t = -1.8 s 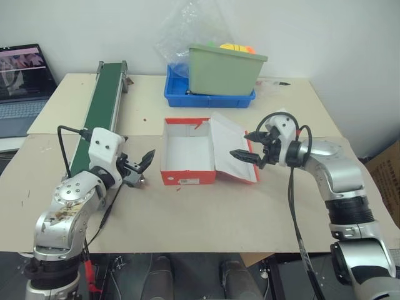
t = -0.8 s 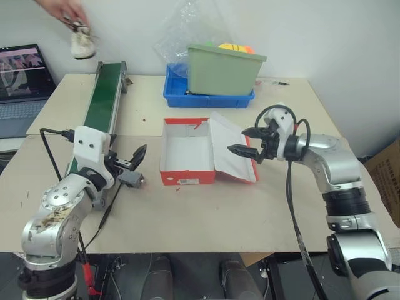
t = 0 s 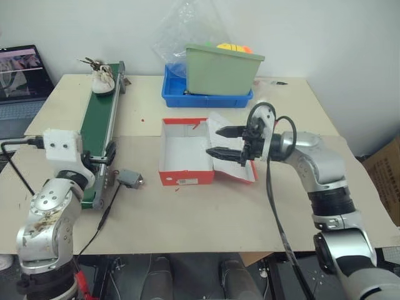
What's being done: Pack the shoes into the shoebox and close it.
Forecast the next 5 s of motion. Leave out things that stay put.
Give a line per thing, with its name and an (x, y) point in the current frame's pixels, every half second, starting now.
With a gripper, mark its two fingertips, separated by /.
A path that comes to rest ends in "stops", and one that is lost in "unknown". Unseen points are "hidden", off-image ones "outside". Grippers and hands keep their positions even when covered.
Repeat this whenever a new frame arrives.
white and brown sneaker: (103, 80) (101, 92) (96, 111) (108, 119) (146, 107) (184, 96) (200, 87) (213, 85) (217, 85) (218, 95) (213, 116)
left gripper: (79, 137)/(114, 141) (56, 141)/(90, 142) (65, 133)/(94, 134) (90, 123)/(114, 125) (125, 112)/(146, 114) (160, 101)/(178, 104) (176, 91)/(193, 94) (188, 92)/(206, 95) (192, 93)/(210, 96) (180, 88)/(204, 95) (156, 93)/(182, 103)
right gripper: (215, 132)/(206, 151) (206, 132)/(196, 152) (207, 135)/(198, 155) (212, 130)/(202, 145) (220, 118)/(211, 121) (228, 107)/(220, 97) (227, 108)/(219, 95) (224, 101)/(217, 89) (220, 98)/(216, 88) (218, 104)/(215, 97) (212, 120)/(209, 116)

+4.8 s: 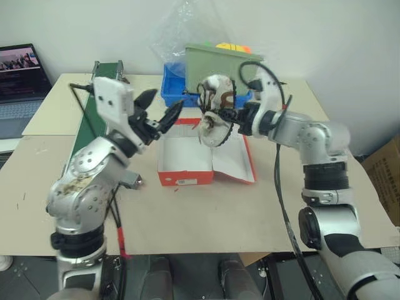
white and brown sneaker: (216, 111) (208, 123) (200, 136) (198, 145) (194, 149) stops
white and brown sneaker: hidden hidden hidden hidden hidden hidden hidden hidden (106, 66) (104, 77) (99, 94)
left gripper: (157, 89)/(184, 100) (153, 98)/(179, 108) (148, 106)/(175, 116) (145, 111)/(172, 120) (143, 110)/(172, 118) (120, 110)/(151, 116) (91, 124)/(125, 129) (79, 133)/(114, 136) (71, 133)/(107, 135) (57, 136)/(91, 138) (53, 149)/(84, 149)
right gripper: (216, 116)/(213, 111) (207, 126)/(203, 122) (197, 137)/(193, 133) (196, 141)/(190, 139) (199, 129)/(188, 133) (212, 102)/(194, 115) (211, 106)/(198, 128) (209, 112)/(198, 135) (213, 119)/(201, 139) (211, 121)/(199, 140) (209, 121)/(196, 141)

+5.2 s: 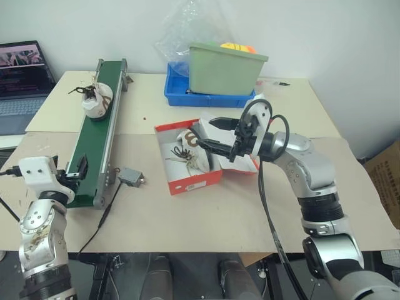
white and brown sneaker: (97, 101) (91, 123) (84, 144) (97, 128) (165, 100) (188, 94) (196, 93) (205, 93) (214, 92) (211, 91) (200, 125)
left gripper: (56, 156)/(85, 155) (61, 155)/(90, 154) (68, 154)/(95, 153) (80, 134)/(102, 134) (148, 109)/(168, 109) (171, 103)/(190, 104) (179, 102)/(198, 103) (188, 102)/(207, 103) (198, 102)/(217, 104) (184, 92)/(213, 101) (134, 102)/(166, 109)
right gripper: (209, 121)/(196, 141) (210, 122)/(197, 142) (211, 122)/(198, 142) (214, 121)/(200, 139) (222, 103)/(213, 99) (224, 99)/(216, 90) (223, 97)/(217, 88) (222, 93)/(218, 84) (221, 88)/(219, 79) (220, 87)/(217, 79) (201, 113)/(198, 111)

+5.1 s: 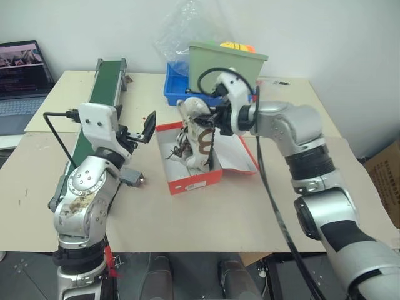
white and brown sneaker: (198, 133) (191, 152) (184, 157) (178, 162) (178, 162) (178, 162) (176, 163) (176, 163) (176, 163) (176, 163) hidden
red shoebox with hinged lid: (203, 153) (202, 156) (202, 156) (202, 156) (202, 156) (202, 156) (200, 156) (199, 156) (199, 145) (189, 142) (183, 160)
left gripper: (122, 105)/(155, 111) (118, 114)/(154, 118) (118, 115)/(154, 119) (118, 116)/(154, 119) (132, 116)/(166, 125) (154, 120)/(181, 137) (166, 131)/(185, 156) (154, 135)/(174, 161) (162, 140)/(182, 166) (168, 141)/(188, 166) (161, 140)/(182, 162)
right gripper: (196, 120)/(193, 119) (190, 139)/(187, 139) (186, 119)/(176, 127) (182, 99)/(166, 114) (222, 120)/(208, 135) (251, 159)/(247, 163) (251, 189)/(249, 190) (229, 178)/(227, 179) (228, 156)/(226, 158) (221, 139)/(219, 141) (200, 155)/(198, 156)

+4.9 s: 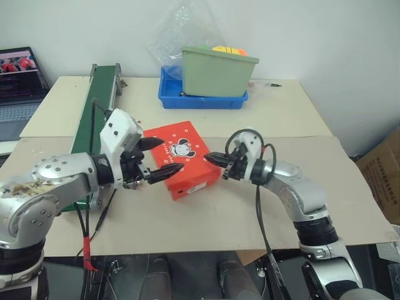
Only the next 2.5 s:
left gripper: (165, 141)/(185, 164) (144, 136)/(169, 154) (131, 132)/(160, 146) (132, 136)/(160, 150) (133, 141)/(160, 154) (132, 149)/(159, 163)
right gripper: (205, 154)/(203, 156) (180, 156)/(178, 157) (171, 153)/(169, 155) (191, 143)/(186, 152) (211, 133)/(202, 149) (235, 127)/(224, 148)

